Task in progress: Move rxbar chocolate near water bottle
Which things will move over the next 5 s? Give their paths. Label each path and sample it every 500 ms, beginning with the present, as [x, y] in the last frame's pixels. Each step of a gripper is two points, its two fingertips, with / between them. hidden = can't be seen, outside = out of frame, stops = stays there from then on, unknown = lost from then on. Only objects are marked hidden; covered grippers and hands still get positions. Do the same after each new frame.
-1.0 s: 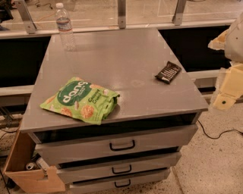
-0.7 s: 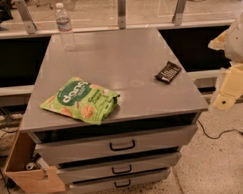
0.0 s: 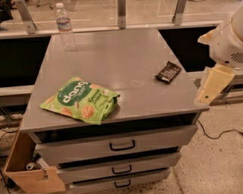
black rxbar chocolate bar: [168, 72] [168, 72] [168, 72] [168, 72] [168, 72] [168, 72] [168, 72] [168, 72] [167, 72] [166, 72] [163, 69]
robot gripper: [200, 103]/[199, 40] [194, 93]/[196, 32] [188, 83]/[194, 25] [178, 73]/[193, 25] [171, 71]/[193, 35] [167, 74]/[189, 45] [163, 78]/[184, 51] [161, 79]/[178, 57] [160, 77]/[169, 63] [166, 68]/[168, 62] [166, 61]/[165, 58]

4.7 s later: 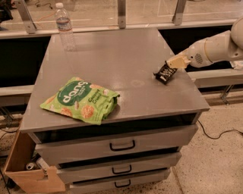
black rxbar chocolate bar: [166, 72] [161, 67] [157, 62] [148, 57] [129, 53] [111, 49] [99, 47] [91, 47] [86, 48] [84, 48] [83, 50]
robot gripper: [169, 65]/[167, 61] [165, 60]/[164, 56] [161, 54]/[160, 50] [153, 49]/[152, 46] [134, 46]/[133, 42] [116, 42]/[114, 39] [103, 41]/[102, 38] [95, 41]/[94, 38] [90, 41]/[89, 38] [86, 43]/[86, 39] [83, 44]/[86, 39]

